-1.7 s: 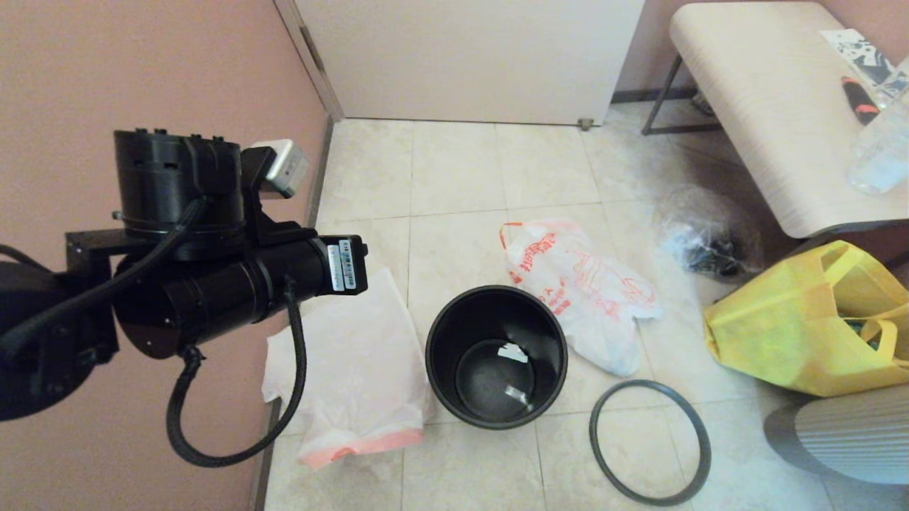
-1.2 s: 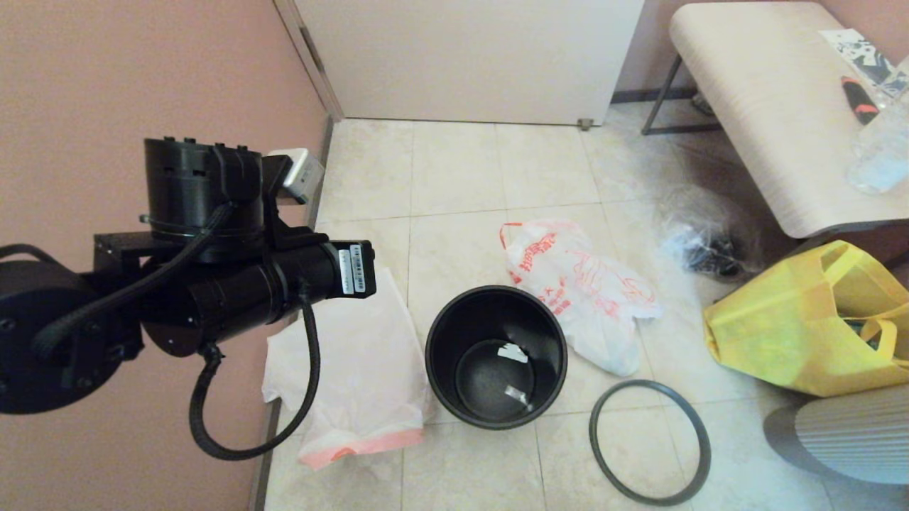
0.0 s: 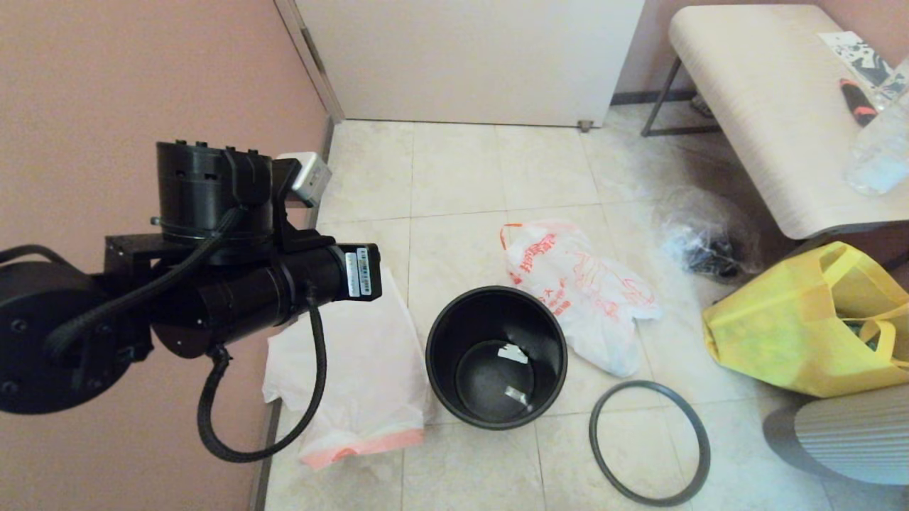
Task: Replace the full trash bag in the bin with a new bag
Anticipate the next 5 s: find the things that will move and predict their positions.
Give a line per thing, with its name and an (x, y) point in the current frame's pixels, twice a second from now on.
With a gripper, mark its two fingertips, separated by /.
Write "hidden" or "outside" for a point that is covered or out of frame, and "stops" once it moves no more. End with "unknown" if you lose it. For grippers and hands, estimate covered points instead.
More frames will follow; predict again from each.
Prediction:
white plastic trash bag with pink drawstring rim: (348, 372) (348, 372) (348, 372) (348, 372) (348, 372) (348, 372) (348, 372) (349, 368) (355, 354) (356, 356) (346, 359)
robot's left gripper: (374, 256)/(376, 256) (374, 253)/(375, 253) (371, 246)/(372, 246) (374, 280)/(375, 280) (366, 414)/(367, 415) (340, 439)/(369, 457) (320, 441)/(363, 470) (314, 422)/(362, 448) (335, 416)/(358, 426) (338, 410)/(339, 410) (306, 385)/(307, 386)

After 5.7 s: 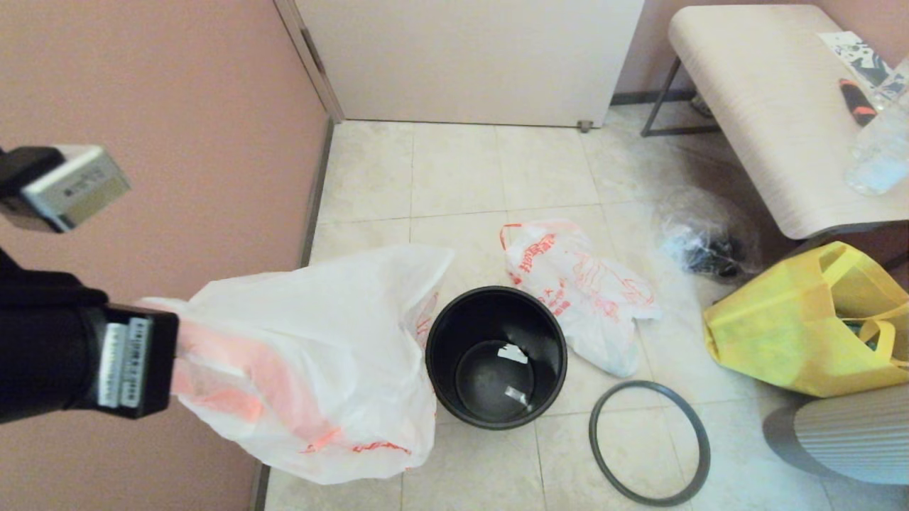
white plastic trash bag with pink drawstring rim: (327, 365) (354, 375) (439, 392) (515, 384) (555, 351) (558, 330) (537, 324) (519, 318) (515, 312) (510, 307) (503, 300)
robot's left gripper: (208, 328)/(210, 329) (253, 378)/(254, 379) (371, 339)/(373, 340) (486, 294)/(488, 295) (551, 181)/(553, 180) (512, 195)/(513, 194) (466, 208)/(467, 207) (422, 192)/(423, 191) (400, 217)/(401, 216) (394, 217)/(395, 217) (390, 213)/(390, 213)
robot's right gripper: outside outside outside outside outside outside outside outside outside (870, 444)/(872, 444) (656, 399)/(657, 398)

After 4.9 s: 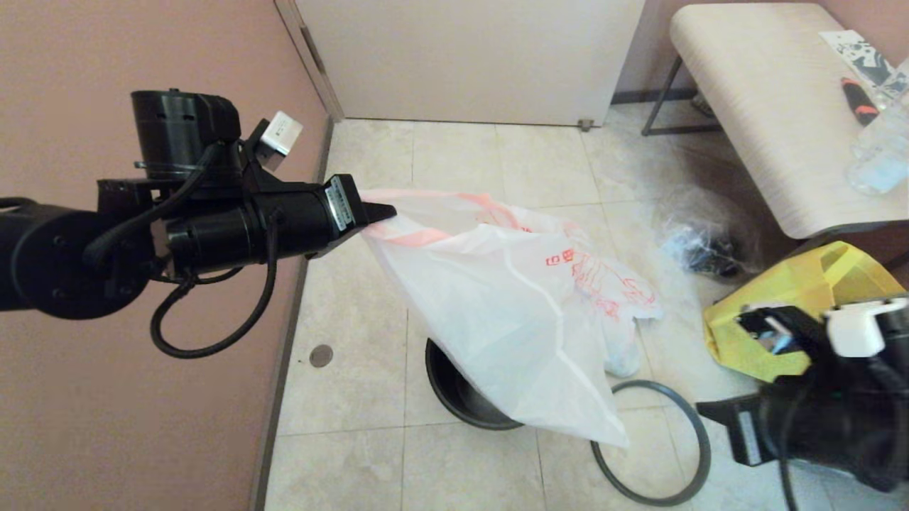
white plastic trash bag with pink drawstring rim: (507, 302) (492, 294) (478, 291) (472, 293) (477, 294) (486, 297) (486, 300) stops
robot's left gripper: (392, 213)/(393, 213) (383, 215)/(384, 215) (387, 229)/(388, 229) (392, 232)/(393, 232) (412, 248)/(413, 248) (427, 262)/(428, 262) (428, 262)/(428, 262) (430, 267)/(431, 267) (430, 265)/(431, 264) stops
robot's right gripper: (701, 401)/(703, 401) (577, 366)/(578, 366) (524, 349)/(525, 349) (496, 362)/(497, 362) (512, 386)/(512, 386) (510, 379)/(511, 379) (525, 381)/(526, 380) (518, 317)/(547, 317) (478, 254)/(529, 262) (468, 299)/(523, 302) (485, 311)/(522, 312)

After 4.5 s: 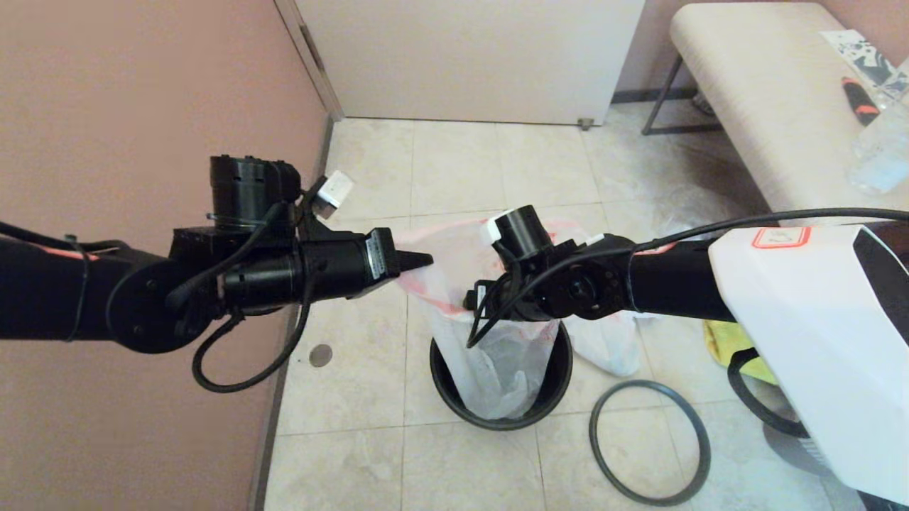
white plastic trash bag with pink drawstring rim: (489, 307) (484, 305) (481, 307) (488, 320) (495, 334) (493, 354) (492, 374) (479, 366) (461, 348) (444, 331) (441, 338)
round black trash bin: (500, 358) (500, 358) (500, 358) (500, 358) (500, 358) (500, 358) (500, 358) (488, 346) (471, 331) (456, 317) (460, 323)
robot's left gripper: (429, 261)/(430, 261) (425, 260)/(426, 260) (421, 258)/(421, 257) (434, 293)/(434, 292) (445, 354)/(446, 354) (439, 423)/(440, 423) (433, 446)/(434, 446) (427, 435)/(427, 435) (412, 417)/(413, 417) (389, 387)/(409, 385) (375, 391)/(417, 387)
robot's right gripper: (468, 299)/(524, 302) (486, 312)/(522, 313) (522, 334)/(523, 334) (564, 331)/(566, 332) (600, 364)/(602, 364) (601, 410)/(603, 410) (587, 423)/(588, 423) (569, 382)/(570, 382) (542, 340)/(543, 340) (518, 330)/(532, 329) (516, 352)/(554, 348)

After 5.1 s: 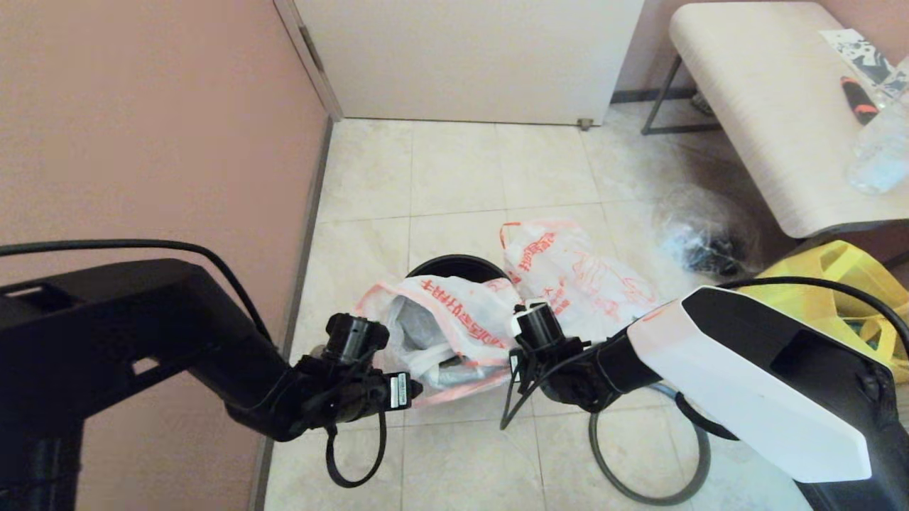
white plastic trash bag with pink drawstring rim: (440, 339) (439, 337) (439, 336) (438, 336) (433, 336) (415, 372) (402, 376) (400, 374) (404, 376) (410, 378) (416, 383)
round black trash bin: (460, 324) (459, 321) (458, 321) (457, 320) (450, 317) (442, 347) (429, 354) (424, 353) (429, 356) (436, 361) (440, 365)
robot's left gripper: (373, 392)/(417, 388) (364, 395)/(419, 387) (388, 374)/(441, 364) (399, 362)/(432, 353) (410, 363)/(422, 359) (379, 390)/(387, 387) (367, 386)/(373, 384) (366, 383)/(372, 380) (370, 392)/(376, 389) (379, 390)/(384, 387) (382, 392)/(388, 389)
robot's right gripper: (517, 353)/(556, 349) (512, 352)/(560, 347) (512, 350)/(562, 346) (513, 349)/(564, 345) (507, 346)/(559, 341) (458, 365)/(513, 350) (453, 373)/(509, 354) (455, 376)/(516, 353) (468, 390)/(479, 385) (470, 425)/(471, 424) (467, 437)/(468, 436)

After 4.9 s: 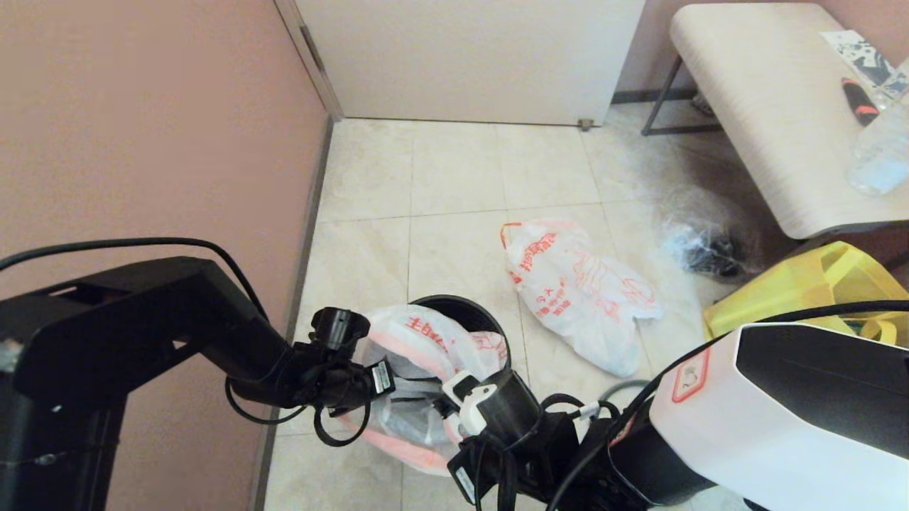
white plastic trash bag with pink drawstring rim: (416, 385) (415, 371) (415, 367) (415, 364) (415, 360) (415, 359) (418, 357) (422, 355) stops
round black trash bin: (440, 366) (436, 354) (435, 351) stops
robot's left gripper: (382, 393)/(388, 391) (380, 381)/(385, 378) stops
robot's right gripper: (464, 439)/(465, 438) (478, 404)/(479, 403) (467, 403)/(480, 392) (444, 433)/(480, 400) (442, 429)/(480, 394) (466, 406)/(467, 405) (484, 392)/(485, 391) (510, 395)/(511, 394) (518, 381)/(519, 381) (532, 341)/(533, 341) (528, 374)/(529, 374)

